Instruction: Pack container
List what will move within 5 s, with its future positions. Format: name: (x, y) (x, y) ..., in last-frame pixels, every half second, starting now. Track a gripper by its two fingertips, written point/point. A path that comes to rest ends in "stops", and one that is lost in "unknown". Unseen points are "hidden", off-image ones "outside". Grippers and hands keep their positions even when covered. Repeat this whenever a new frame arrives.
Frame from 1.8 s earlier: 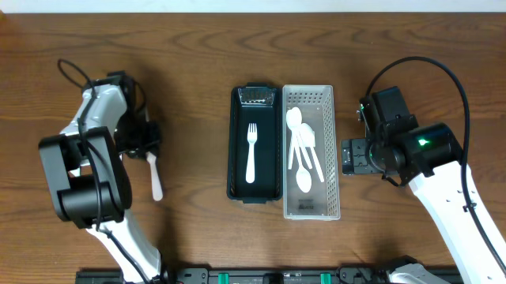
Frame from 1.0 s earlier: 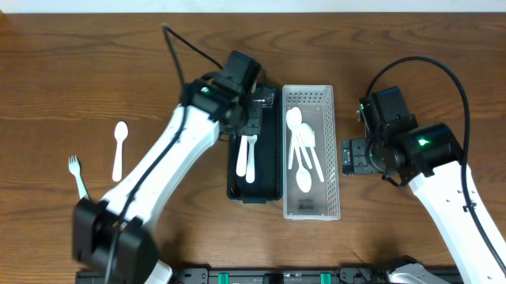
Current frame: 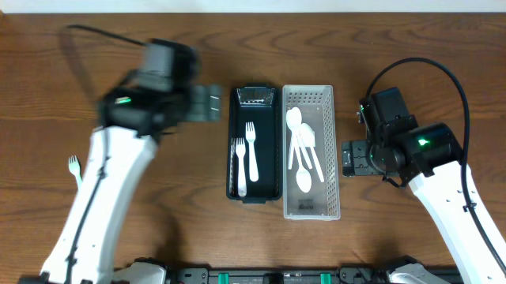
white plastic spoon: hidden hidden (119, 151) (119, 151) (119, 151) (120, 151) (121, 151) (157, 152) (202, 152) (247, 152) (257, 152)
robot's left gripper: (183, 94)/(225, 96) (91, 118)/(129, 107) (104, 140)/(139, 132) (104, 137)/(138, 130) (109, 142)/(138, 136) (119, 142)/(129, 140) (123, 142)/(125, 141) (151, 124)/(154, 124) (246, 114)/(249, 115) (257, 142)/(259, 143) (249, 142)/(263, 146)
robot's right gripper: (348, 160)/(388, 157) (348, 160)/(389, 157) (348, 159)/(389, 157) (348, 159)/(389, 157) (348, 160)/(389, 157) (348, 160)/(389, 157) (348, 160)/(389, 157) (348, 160)/(389, 157) (348, 160)/(389, 157) (364, 145)/(407, 152) (421, 140)/(460, 164)

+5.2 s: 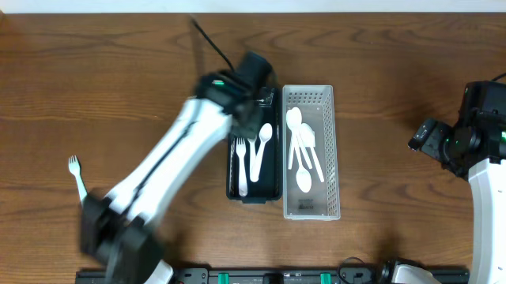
pale mint plastic fork: (80, 184) (80, 184) (80, 184) (80, 184) (80, 184) (80, 184) (81, 184) (83, 183) (133, 169) (196, 151) (237, 143)
robot's left gripper: (236, 120)/(258, 127) (59, 107)/(105, 88) (44, 153)/(78, 128) (61, 163)/(93, 142) (68, 172)/(98, 155) (70, 165)/(90, 156) (74, 162)/(85, 158) (76, 162)/(83, 158) (82, 129)/(89, 126) (204, 103)/(212, 105) (250, 126)/(257, 127)
robot's right gripper: (420, 140)/(459, 164) (417, 140)/(457, 163) (416, 142)/(455, 164) (414, 143)/(454, 165) (414, 143)/(455, 164) (414, 143)/(455, 164) (414, 143)/(455, 164) (414, 143)/(455, 164) (414, 141)/(455, 161) (407, 138)/(448, 156) (406, 139)/(447, 156)

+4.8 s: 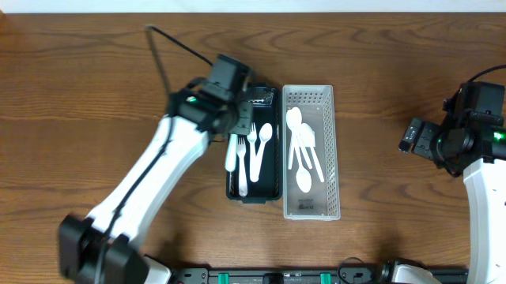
pale mint plastic fork: (233, 141) (242, 145) (251, 149) stops
robot's left gripper: (241, 112)/(249, 114) (252, 131)/(259, 132) (242, 118)/(271, 126) (169, 81)/(212, 81) (120, 88)/(167, 81) (114, 162)/(163, 156) (109, 193)/(158, 186) stops
robot's right gripper: (406, 138)/(447, 156) (406, 139)/(447, 156) (400, 137)/(441, 153) (354, 95)/(397, 96) (372, 102)/(419, 104) (396, 180)/(445, 186) (390, 196)/(437, 204) (391, 196)/(437, 204) (389, 176)/(436, 180) (370, 155)/(414, 154) (365, 160)/(408, 156)

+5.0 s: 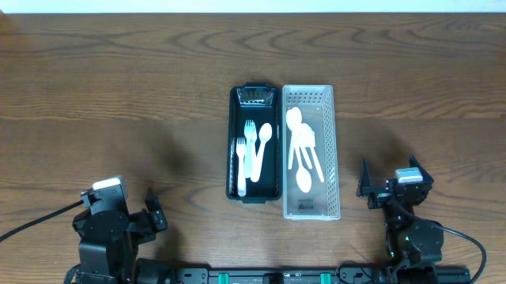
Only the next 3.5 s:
robot's left gripper: (109, 194)/(157, 186) (109, 194)/(157, 186) (98, 200)/(146, 188) (110, 165)/(159, 162) (130, 157)/(174, 158) stops

